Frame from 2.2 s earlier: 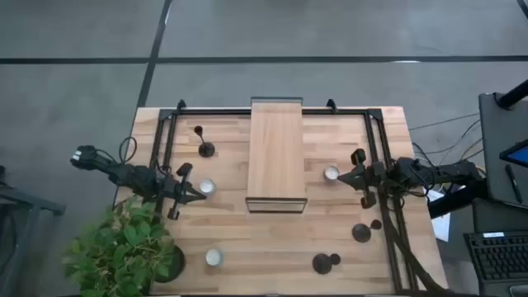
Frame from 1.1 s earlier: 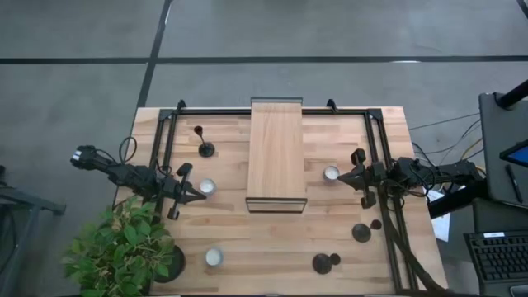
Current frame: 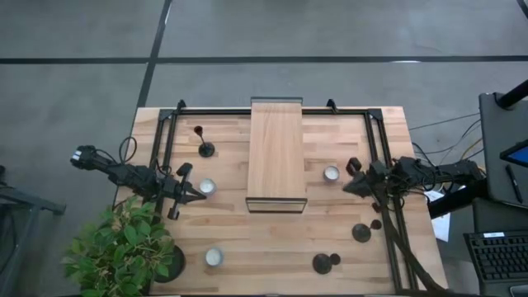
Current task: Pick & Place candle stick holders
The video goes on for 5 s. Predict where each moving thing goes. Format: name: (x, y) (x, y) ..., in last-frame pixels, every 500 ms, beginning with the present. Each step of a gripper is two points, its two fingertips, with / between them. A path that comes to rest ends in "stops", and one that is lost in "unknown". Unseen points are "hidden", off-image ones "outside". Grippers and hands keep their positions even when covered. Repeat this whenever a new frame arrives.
black candlestick holder: (366, 230) (366, 230) (366, 230) (366, 230) (366, 230) (366, 230) (366, 230) (366, 230) (362, 227) (345, 213) (325, 199)
robot's right gripper: (343, 191)/(343, 191) (346, 203)/(344, 200) (342, 202)/(338, 190) (362, 214)/(358, 201) (368, 231)/(366, 217) (373, 235)/(373, 220) (375, 232)/(374, 219) (376, 231)/(375, 222) (375, 229)/(373, 220) (360, 212)/(358, 203) (336, 195)/(334, 186)

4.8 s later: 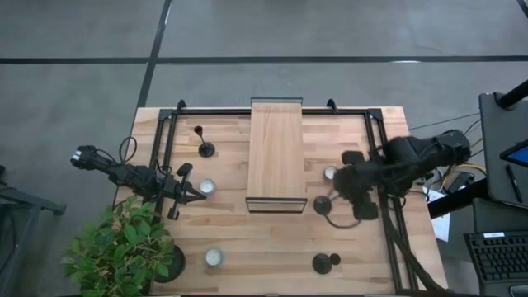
black candlestick holder: (328, 200) (321, 196) (311, 191) (302, 186) (296, 182) stops
robot's right gripper: (343, 198)/(342, 189) (325, 191)/(324, 183) (322, 181)/(321, 172) (314, 183)/(312, 174) (307, 184)/(305, 174) (308, 184)/(305, 174) (305, 185)/(303, 175) (301, 187)/(297, 173) (300, 182)/(294, 161) (314, 186)/(308, 163) (337, 214)/(330, 191)

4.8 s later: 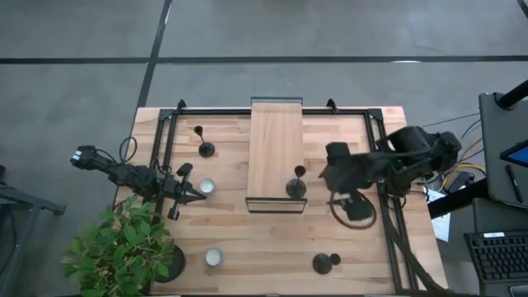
robot's left gripper: (207, 199)/(206, 199) (207, 199)/(206, 199) (207, 199)/(206, 199) (207, 199)/(206, 199) (207, 199)/(206, 199) (207, 199)/(206, 199) (207, 199)/(206, 199) (207, 199)/(206, 199) (207, 199)/(206, 199) (207, 199)/(206, 199) (202, 189)/(202, 189)
robot's right gripper: (329, 204)/(322, 180) (347, 230)/(342, 207) (344, 264)/(337, 243) (337, 271)/(330, 250) (334, 269)/(327, 252) (331, 265)/(327, 255) (329, 264)/(327, 259) (325, 259)/(325, 259) (328, 259)/(328, 259) (330, 256)/(329, 252) (329, 256)/(326, 248)

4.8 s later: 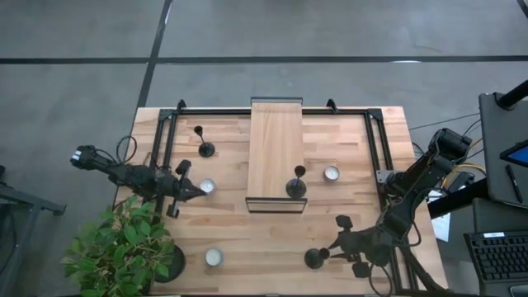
black candlestick holder: (317, 257) (317, 257) (317, 257) (317, 258) (316, 258) (308, 254) (301, 247) (295, 242) (294, 241) (295, 241) (287, 238)
robot's left gripper: (206, 194)/(206, 195) (202, 192)/(202, 192) (223, 203)/(223, 203) (241, 205)/(240, 205) (254, 213)/(254, 214) (275, 224)/(274, 230) (293, 237)/(292, 243) (298, 238)/(297, 245) (298, 239)/(298, 244) (299, 240)/(299, 241) (299, 232)/(299, 232)
robot's right gripper: (330, 257)/(328, 250) (326, 258)/(323, 247) (321, 256)/(319, 246) (319, 261)/(317, 254) (315, 260)/(315, 259) (309, 256)/(309, 256) (299, 244)/(299, 243) (294, 239)/(294, 238) (293, 237)/(293, 237) (293, 238)/(292, 236) (297, 246)/(295, 234)

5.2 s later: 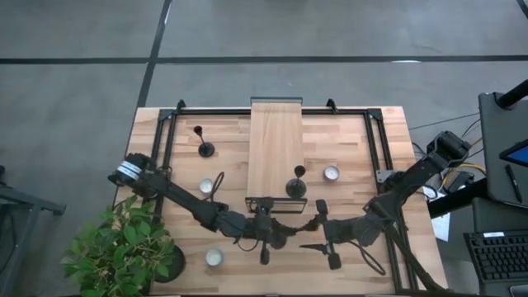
black candlestick holder: (282, 236) (283, 217) (280, 199) (271, 182) (270, 177) (272, 178) stops
robot's left gripper: (296, 227)/(296, 227) (293, 215)/(293, 215) (284, 198)/(284, 199) (270, 176)/(271, 176) (272, 172)/(272, 172) (275, 175)/(275, 176) (277, 177)/(277, 178) (278, 177)/(278, 178) (278, 178)/(279, 180) (277, 180)/(279, 185) (268, 185)/(270, 191)

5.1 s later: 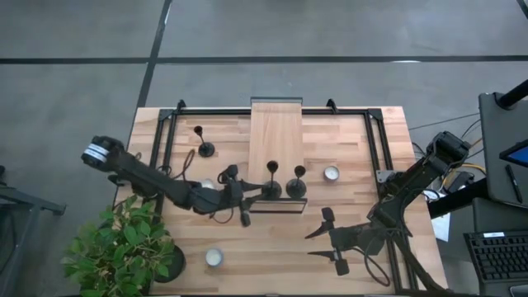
robot's left gripper: (264, 186)/(266, 192) (234, 172)/(238, 177) (211, 160)/(217, 162) (198, 151)/(209, 153) (198, 144)/(209, 146) (201, 142)/(207, 143) (205, 142)/(205, 142) (206, 148)/(206, 148) (200, 150)/(209, 153) (200, 143)/(210, 145) (202, 140)/(207, 141)

